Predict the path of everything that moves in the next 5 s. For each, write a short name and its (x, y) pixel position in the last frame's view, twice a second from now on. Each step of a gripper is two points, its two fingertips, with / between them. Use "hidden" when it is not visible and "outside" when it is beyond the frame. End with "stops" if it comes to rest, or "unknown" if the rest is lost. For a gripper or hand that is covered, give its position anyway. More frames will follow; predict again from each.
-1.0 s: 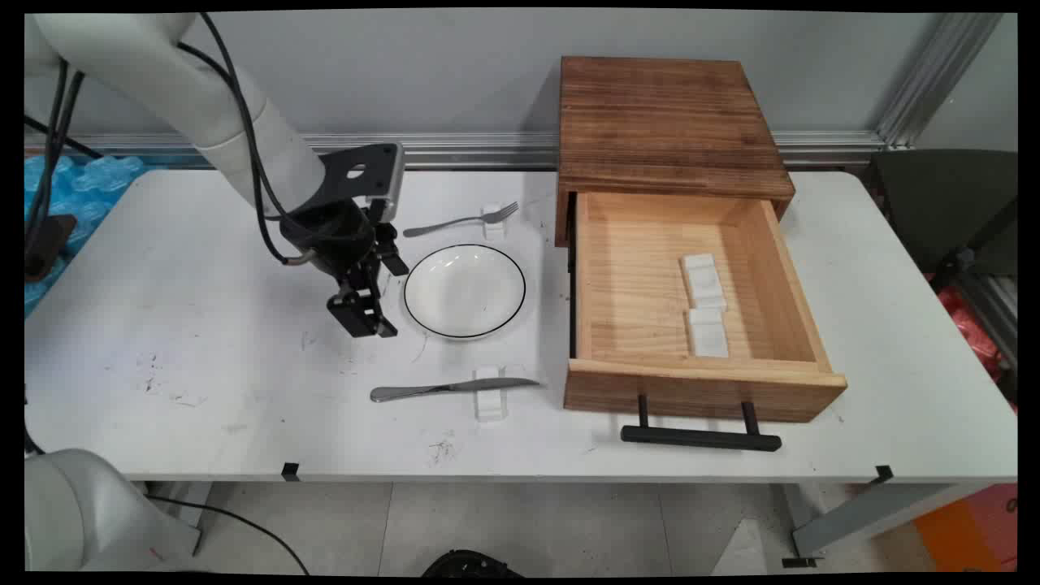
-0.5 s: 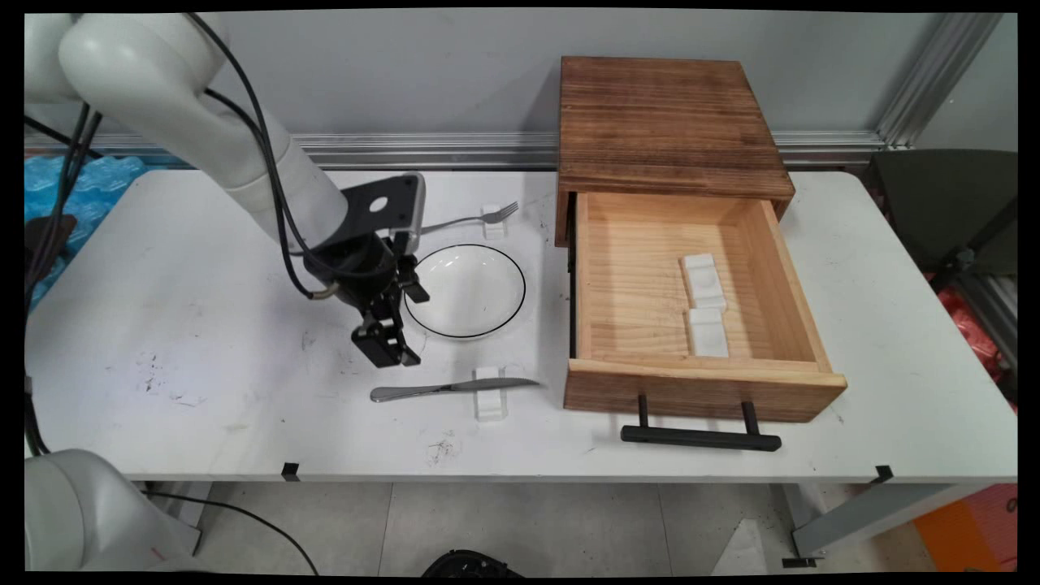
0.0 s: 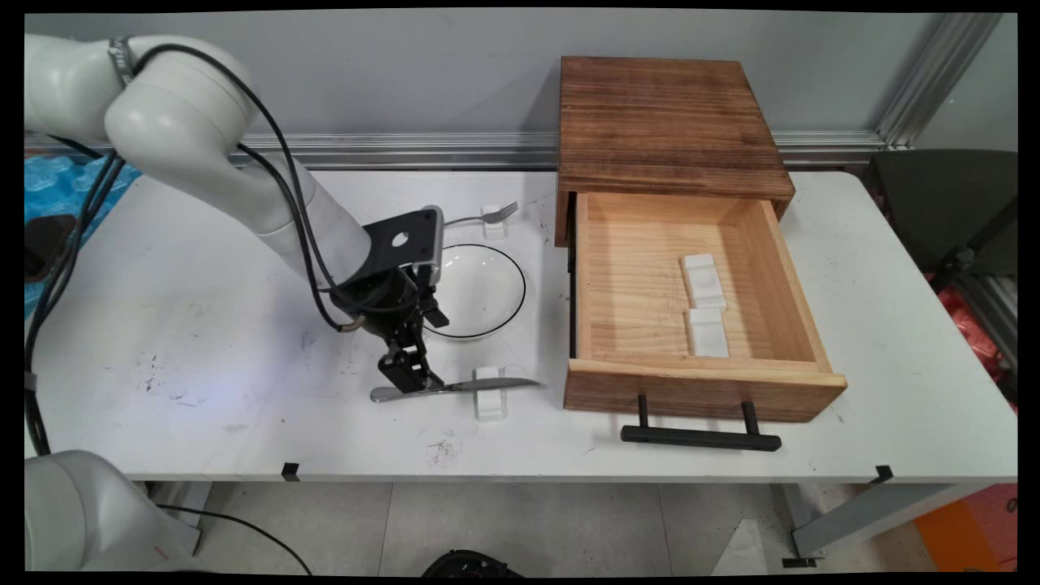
silver table knife: (455, 387) (455, 387) (455, 386) (455, 386) (454, 384) (451, 375) (448, 347) (446, 295) (494, 250) (568, 211) (645, 213)
black robot gripper: (436, 385)/(444, 323) (441, 393)/(447, 333) (445, 397)/(449, 345) (448, 395)/(451, 361) (450, 393)/(451, 375) (448, 385)/(449, 370) (445, 355)/(446, 342) (443, 305)/(444, 292) (489, 261)/(490, 248) (561, 223)/(560, 209) (638, 224)/(635, 211)

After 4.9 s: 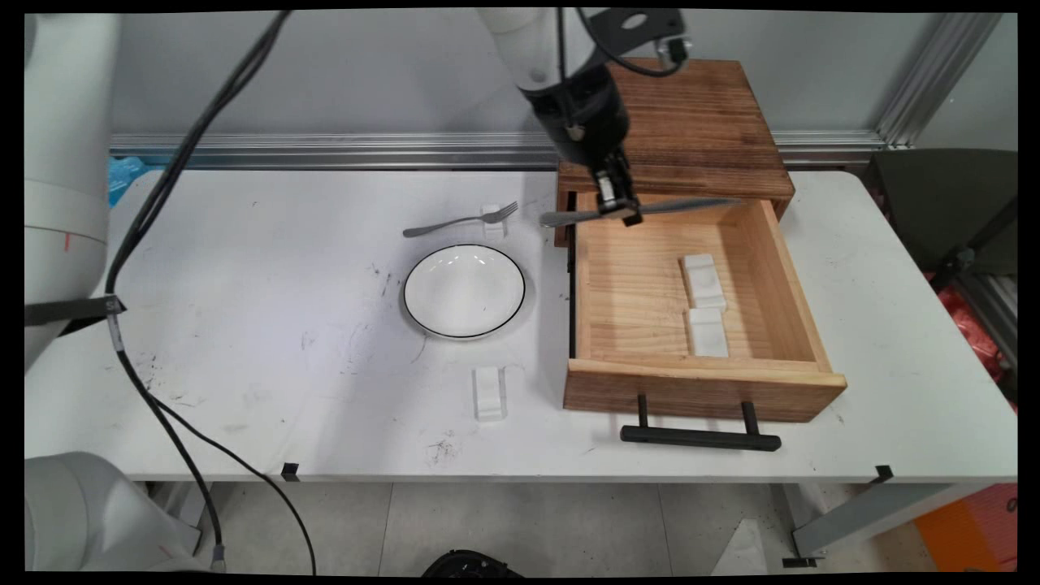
silver table knife: (640, 210) (677, 234) (686, 254) (689, 270) (690, 283) (699, 299) (697, 308) (692, 318) (690, 327) stops
black robot gripper: (634, 221)/(630, 208) (669, 245)/(666, 232) (678, 265)/(675, 252) (681, 280)/(679, 267) (682, 292)/(681, 280) (689, 309)/(687, 296) (688, 318)/(687, 305) (685, 328)/(684, 315) (682, 337)/(681, 324) (685, 342)/(683, 329) (688, 349)/(684, 329)

